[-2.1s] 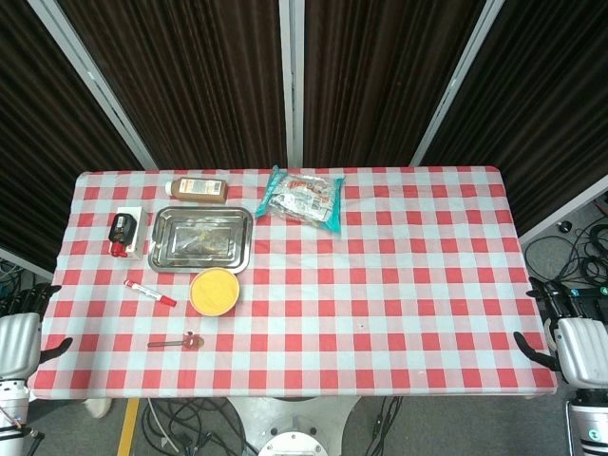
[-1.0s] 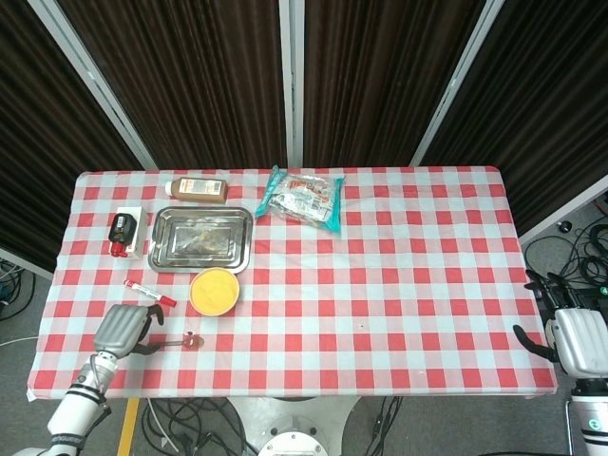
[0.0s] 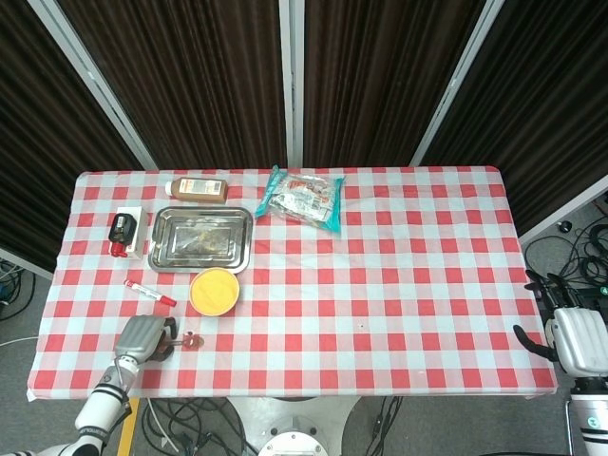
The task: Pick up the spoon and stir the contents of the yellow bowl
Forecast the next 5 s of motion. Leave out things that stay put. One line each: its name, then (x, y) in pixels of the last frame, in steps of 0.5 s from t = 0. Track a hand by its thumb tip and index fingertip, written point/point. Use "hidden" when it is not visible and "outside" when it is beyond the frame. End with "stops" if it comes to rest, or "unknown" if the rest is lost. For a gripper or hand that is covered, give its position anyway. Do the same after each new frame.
metal spoon: (176, 342) (173, 338) (173, 315) (188, 290) (204, 290) (204, 290) (204, 291) (204, 291) (201, 289) (195, 280) (196, 277)
left robot hand: (172, 348)/(174, 337) (167, 342)/(170, 334) (168, 318)/(170, 310) (180, 292)/(183, 283) (197, 292)/(200, 283) (197, 292)/(200, 282) (197, 292)/(200, 284) (196, 292)/(199, 284) (193, 290)/(197, 282) (188, 281)/(193, 274) (189, 279)/(196, 272)
right robot hand: (515, 327)/(524, 286) (516, 327)/(527, 286) (519, 327)/(530, 286) (521, 328)/(533, 287) (523, 329)/(534, 288) (524, 330)/(535, 288) (526, 330)/(535, 288) (527, 330)/(536, 289) (529, 331)/(538, 290) stops

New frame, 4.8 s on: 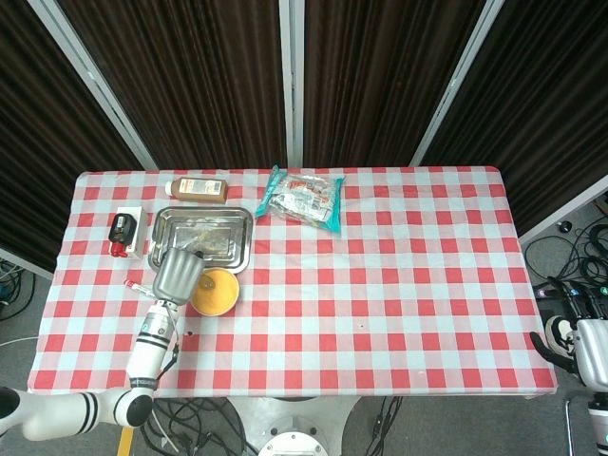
metal spoon: (195, 276) (198, 280) (206, 290) (203, 286) (199, 275) (206, 289) (201, 288) (198, 283) (195, 280) (200, 289) (202, 288)
left robot hand: (188, 277)/(195, 271) (192, 282)/(199, 274) (199, 292)/(206, 284) (194, 284)/(200, 277) (190, 276)/(197, 270) (200, 290)/(207, 283) (194, 287)/(199, 280) (188, 282)/(193, 276) (187, 280)/(194, 273) (197, 288)/(204, 281) (198, 287)/(206, 280)

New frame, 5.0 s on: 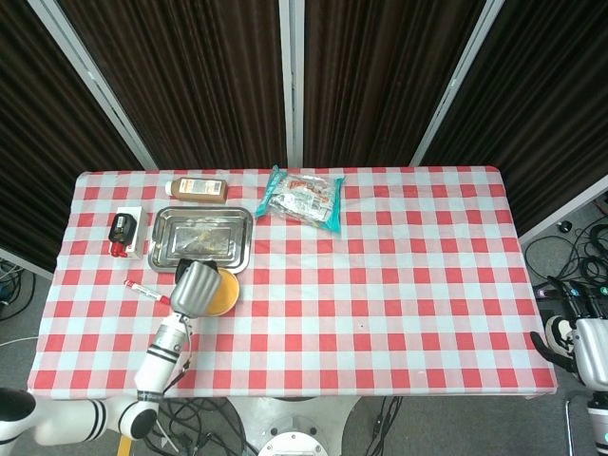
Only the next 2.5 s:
metal spoon: (202, 288) (196, 283) (196, 277) (201, 247) stops
left robot hand: (199, 287)/(206, 280) (192, 282)/(200, 276) (190, 276)/(197, 269) (185, 249)/(190, 238) (180, 249)/(178, 220) (139, 258)/(131, 226)

